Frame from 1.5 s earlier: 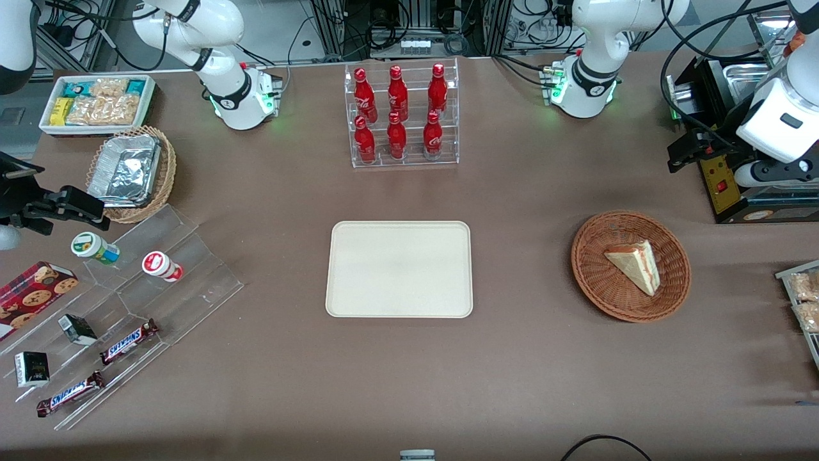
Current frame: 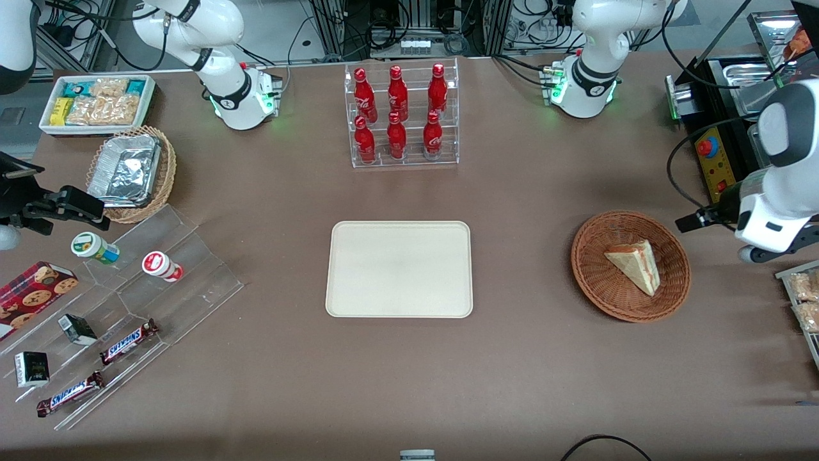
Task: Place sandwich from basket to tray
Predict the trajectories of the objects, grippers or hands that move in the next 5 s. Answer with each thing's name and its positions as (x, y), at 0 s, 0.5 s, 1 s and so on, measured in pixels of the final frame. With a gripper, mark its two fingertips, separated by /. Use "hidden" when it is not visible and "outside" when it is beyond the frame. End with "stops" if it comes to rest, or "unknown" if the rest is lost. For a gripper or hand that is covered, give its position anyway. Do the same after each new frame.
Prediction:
triangular sandwich: (636, 265) (636, 265) (636, 265) (636, 265) (636, 265) (627, 259) (585, 260) (512, 260) (461, 262) (437, 261) (436, 261)
gripper: (681, 224)/(720, 208) (661, 249)/(690, 225) (650, 265)/(675, 241) (641, 272)/(664, 248) (630, 273)/(648, 253) (629, 260)/(638, 252) (585, 259)/(597, 252) (504, 253)/(515, 251) (455, 252)/(468, 252) (436, 253)/(447, 254) (433, 255)/(449, 256)

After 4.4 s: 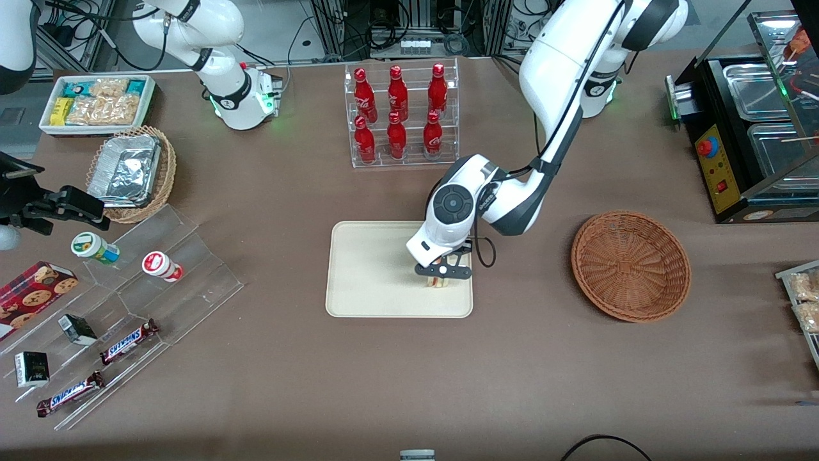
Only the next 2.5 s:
gripper: (436, 253)/(447, 254) (434, 255)/(447, 256) (425, 260)/(460, 259) (491, 248)/(533, 240) (590, 225)/(638, 221) (641, 186)/(693, 183)

